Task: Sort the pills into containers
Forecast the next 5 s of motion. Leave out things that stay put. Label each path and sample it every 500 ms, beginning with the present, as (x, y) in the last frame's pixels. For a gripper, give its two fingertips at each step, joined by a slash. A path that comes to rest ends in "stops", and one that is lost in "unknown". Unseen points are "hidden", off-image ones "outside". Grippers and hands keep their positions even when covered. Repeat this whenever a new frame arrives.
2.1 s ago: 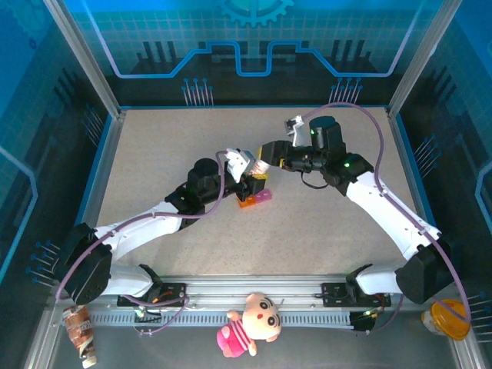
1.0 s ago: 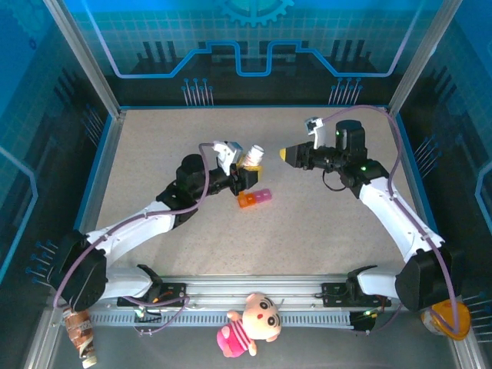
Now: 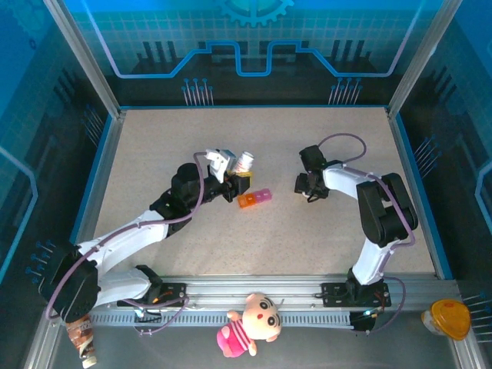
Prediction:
white pill bottle: (242, 165) (239, 169) (232, 183) (228, 196) (231, 199) (232, 200) stops
robot's left gripper: (243, 167)/(251, 174) (239, 170)/(248, 177) (231, 186)/(240, 193) (227, 199)/(236, 205) (229, 202)/(238, 208) (230, 208)/(238, 213) stops
robot's right gripper: (301, 189)/(316, 192) (297, 170)/(316, 174) (281, 193)/(299, 194) (265, 190)/(282, 188) (261, 187)/(279, 185) (258, 189)/(275, 187) (255, 193)/(272, 190) stops

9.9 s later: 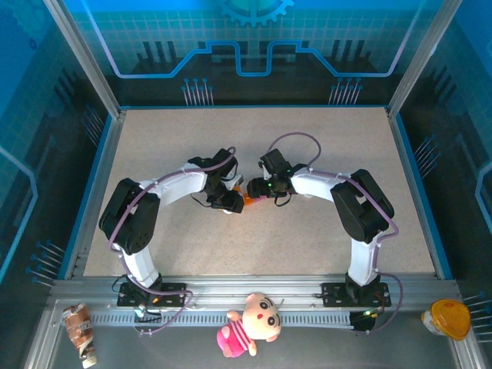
white pill bottle: (233, 204) (233, 203) (232, 203) (232, 203) (231, 203) (233, 204) (234, 203) (233, 204) (233, 202) (233, 193) (234, 172)
robot's left gripper: (228, 210)/(238, 212) (228, 210)/(238, 212) (228, 209)/(237, 212) (226, 209)/(236, 212) (226, 209)/(236, 212) (228, 210)/(238, 213) (228, 211)/(237, 214) (226, 214)/(235, 216) (229, 211)/(237, 214) (229, 203)/(238, 206) (234, 177)/(242, 182)
robot's right gripper: (252, 193)/(269, 192) (252, 193)/(269, 192) (252, 193)/(268, 192) (252, 193)/(268, 192) (252, 193)/(268, 192) (252, 193)/(268, 192) (252, 192)/(268, 192) (252, 192)/(268, 192) (252, 192)/(268, 192) (251, 192)/(269, 192) (254, 182)/(274, 183)

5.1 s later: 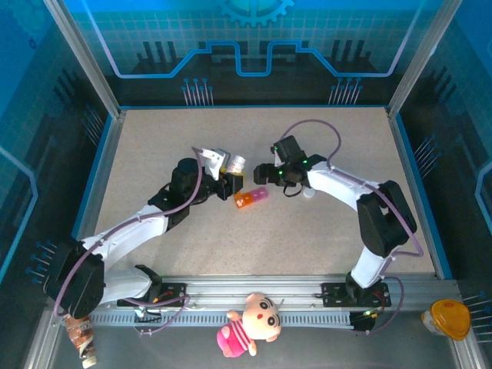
white pill bottle: (235, 167) (242, 138) (245, 141) (242, 148) (241, 151) (242, 151) (242, 153) (247, 161) (255, 169) (261, 175) (262, 177)
robot's left gripper: (235, 171)/(244, 176) (245, 137)/(253, 147) (250, 137)/(257, 148) (246, 146)/(253, 157) (246, 146)/(253, 158) (246, 147)/(254, 158) (246, 150)/(253, 161) (249, 157)/(256, 168) (257, 166)/(263, 177) (261, 172)/(267, 183) (263, 174)/(269, 185)
robot's right gripper: (258, 178)/(277, 179) (296, 166)/(316, 171) (304, 184)/(323, 188) (300, 184)/(318, 185) (301, 190)/(317, 190) (300, 194)/(316, 193) (305, 193)/(313, 193) (295, 165)/(303, 164) (288, 150)/(296, 149) (280, 159)/(287, 157) (272, 168)/(278, 166)

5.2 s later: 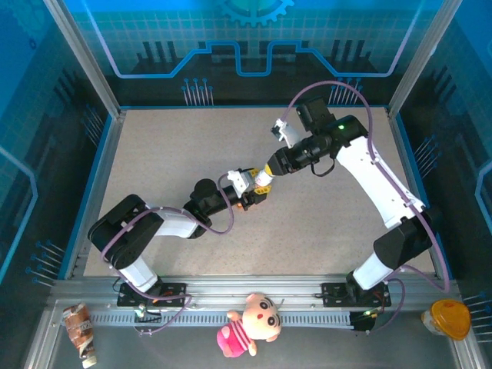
robot's right gripper: (269, 171)/(275, 168) (268, 172)/(274, 169) (268, 175)/(274, 173) (267, 178)/(273, 176) (267, 180)/(273, 180) (266, 178)/(273, 179) (260, 174)/(273, 175) (266, 152)/(281, 155) (279, 162)/(295, 155) (273, 175)/(287, 166) (271, 174)/(281, 168)

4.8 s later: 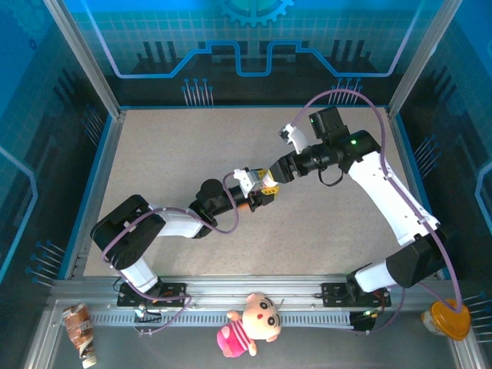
robot's right gripper: (270, 174)/(283, 166) (273, 173)/(279, 170) (268, 168)/(276, 169) (262, 163)/(280, 164) (271, 165)/(290, 156) (270, 173)/(285, 163) (272, 171)/(278, 168) (268, 170)/(278, 170) (274, 160)/(293, 159) (270, 169)/(287, 160) (271, 170)/(280, 165)

